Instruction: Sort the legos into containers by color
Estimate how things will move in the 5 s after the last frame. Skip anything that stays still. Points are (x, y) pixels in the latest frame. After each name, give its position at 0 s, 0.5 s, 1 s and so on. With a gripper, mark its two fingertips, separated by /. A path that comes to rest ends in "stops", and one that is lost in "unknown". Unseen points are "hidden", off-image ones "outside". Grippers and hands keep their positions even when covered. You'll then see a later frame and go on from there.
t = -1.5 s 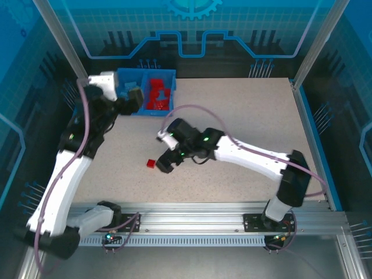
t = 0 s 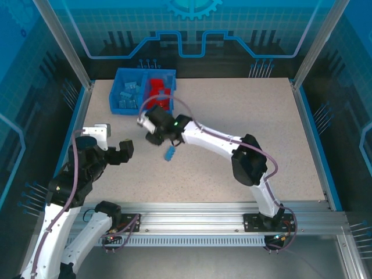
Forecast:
long blue lego brick: (170, 153) (170, 153) (170, 153) hidden hidden hidden hidden hidden hidden (126, 96) (126, 96)
robot's left gripper: (104, 140)/(128, 141) (109, 142)/(132, 142) (120, 148)/(141, 146) (151, 153)/(171, 157) (162, 154)/(175, 156) (163, 147)/(168, 147) (127, 91)/(132, 90) (120, 81)/(130, 78) (118, 86)/(132, 82) (111, 138)/(133, 133) (115, 138)/(135, 135)
robot's right gripper: (151, 137)/(154, 133) (154, 95)/(159, 91) (152, 91)/(165, 81) (187, 123)/(203, 111) (197, 158)/(214, 153) (196, 154)/(213, 151) (193, 148)/(210, 145) (196, 146)/(213, 142) (211, 137)/(232, 135) (260, 137)/(281, 142) (247, 133)/(266, 134)

